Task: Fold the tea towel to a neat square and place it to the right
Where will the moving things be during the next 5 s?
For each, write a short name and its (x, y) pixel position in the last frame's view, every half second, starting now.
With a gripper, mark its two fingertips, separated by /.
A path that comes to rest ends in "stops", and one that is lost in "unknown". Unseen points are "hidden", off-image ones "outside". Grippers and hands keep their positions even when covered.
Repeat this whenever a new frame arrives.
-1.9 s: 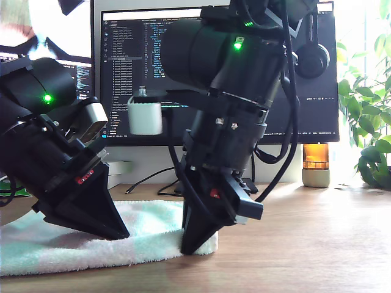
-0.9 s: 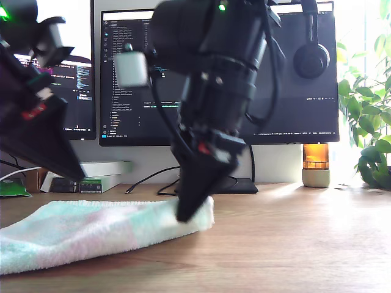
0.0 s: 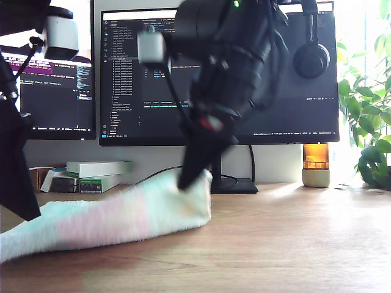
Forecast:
pastel mint and pink tea towel: (103, 219) (105, 215) (106, 213) (106, 213) (105, 220) (104, 221) (100, 220) (92, 220) (83, 219) (76, 221) (69, 226)
left gripper: (30, 220)/(40, 215) (49, 215)/(59, 211) (40, 265)/(49, 258) (23, 266)/(34, 261) (47, 251)/(59, 246) (62, 230)/(77, 224) (57, 217)/(74, 213) (31, 225)/(47, 221) (10, 225)/(24, 221) (0, 216)/(11, 214) outside
right gripper: (182, 189)/(179, 184) (170, 179)/(167, 174) (175, 177)/(171, 172) (175, 177)/(172, 172) (206, 191)/(203, 185) (222, 196)/(219, 191) (213, 191)/(210, 185) (183, 182)/(180, 177) (160, 182)/(157, 177) (143, 185)/(140, 180) (127, 192)/(124, 187)

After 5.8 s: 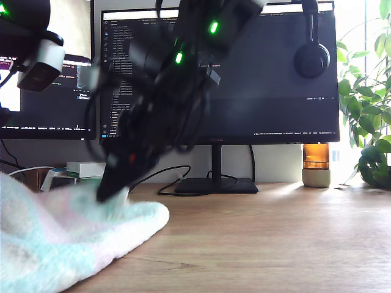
pastel mint and pink tea towel: (58, 235) (60, 239) (63, 239) (63, 239) (63, 240) (64, 240) (64, 240) (64, 240) (64, 240) (64, 242) (68, 244)
left gripper: outside outside outside outside outside outside (11, 96)/(15, 91) outside (1, 75)/(2, 73) outside (1, 75)/(2, 73)
right gripper: (100, 202)/(98, 197) (96, 213)/(92, 209) (91, 203)/(87, 199) (104, 193)/(100, 189) (141, 181)/(138, 177) (165, 139)/(161, 135) (169, 110)/(165, 107) (124, 126)/(120, 121) (75, 194)/(71, 188) (67, 241)/(64, 237) (74, 249)/(71, 245)

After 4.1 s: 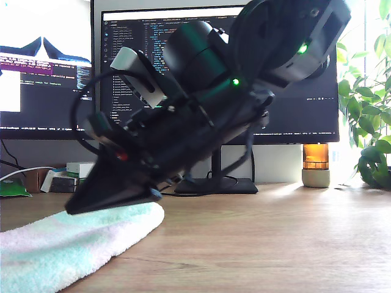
pastel mint and pink tea towel: (64, 240) (64, 243) (81, 244) (143, 241) (183, 234) (192, 234) stops
left gripper: (1, 75)/(2, 73) outside (1, 75)/(2, 73) (1, 74)/(3, 72) (2, 73)/(4, 70) (6, 72)/(10, 68) (21, 75)/(26, 69) (47, 89)/(53, 81) (86, 120)/(91, 113) (119, 151)/(124, 144) (152, 182)/(157, 175)
right gripper: (70, 214)/(65, 208) (67, 248)/(64, 244) (90, 246)/(87, 243) (161, 233)/(157, 230) (198, 226)/(192, 223) (206, 218)/(199, 215) (197, 180)/(191, 176) (194, 143)/(189, 139) (210, 141)/(205, 135) (243, 186)/(233, 174) (275, 232)/(262, 214)

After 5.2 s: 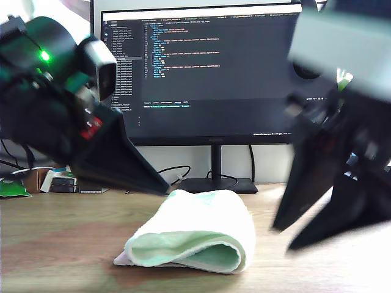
pastel mint and pink tea towel: (194, 233) (194, 233) (193, 233) (192, 234) (191, 234) (189, 235) (187, 236) (190, 229) (199, 209) (209, 205) (218, 211)
left gripper: (165, 195)/(170, 188) (162, 237)/(167, 231) (164, 237)/(169, 232) (166, 237)/(171, 232) (169, 236)/(174, 231) (174, 233)/(179, 229) (179, 230)/(184, 226) (182, 229)/(186, 225) (182, 229)/(186, 225) (178, 229)/(182, 225) (171, 230)/(176, 226)
right gripper: (288, 250)/(273, 230) (265, 253)/(244, 216) (250, 259)/(239, 224) (236, 264)/(234, 232) (230, 263)/(233, 233) (235, 253)/(238, 222) (240, 243)/(244, 211) (245, 218)/(247, 191) (249, 171)/(246, 158) (252, 156)/(246, 149) (253, 163)/(248, 156)

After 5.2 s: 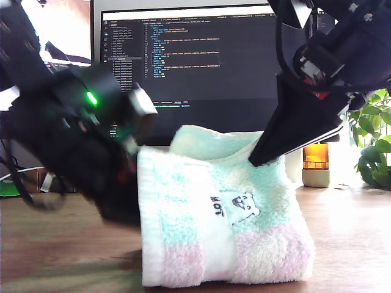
pastel mint and pink tea towel: (222, 214) (216, 235) (211, 247) (210, 242) (210, 238) (209, 236) (209, 236) (210, 236) (210, 236) (210, 236) (210, 227)
left gripper: (168, 231)/(173, 226) (156, 197)/(161, 190) (158, 162)/(164, 156) (156, 166)/(161, 159) (154, 169)/(159, 162) (153, 175)/(155, 173) (157, 184)/(147, 193) (160, 193)/(139, 214) (158, 206)/(139, 224) (162, 209)/(142, 229) (169, 189)/(158, 197)
right gripper: (254, 165)/(249, 159) (242, 201)/(236, 195) (232, 233)/(227, 228) (234, 212)/(226, 209) (235, 190)/(225, 190) (234, 180)/(224, 180) (230, 186)/(222, 184) (227, 193)/(221, 188) stops

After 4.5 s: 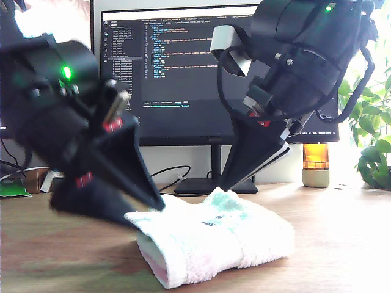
pastel mint and pink tea towel: (210, 236) (210, 227) (207, 223) (205, 225) (202, 223) (197, 216) (195, 216) (194, 219) (192, 221) stops
left gripper: (162, 209)/(142, 229) (169, 189)/(158, 197) (171, 177)/(162, 180) (168, 176)/(155, 183) (167, 175)/(154, 181) (166, 168)/(157, 171) (165, 187)/(159, 187) (167, 201)/(162, 200) (164, 203)/(159, 202) (151, 189)/(148, 187) (129, 149)/(129, 145)
right gripper: (225, 192)/(219, 187) (225, 191)/(219, 187) (223, 190)/(217, 185) (221, 189)/(215, 185) (220, 188)/(214, 183) (218, 185)/(212, 181) (199, 176)/(195, 171) (187, 207)/(183, 203) (185, 227)/(181, 223) (184, 218)/(179, 215) (186, 195)/(182, 191)

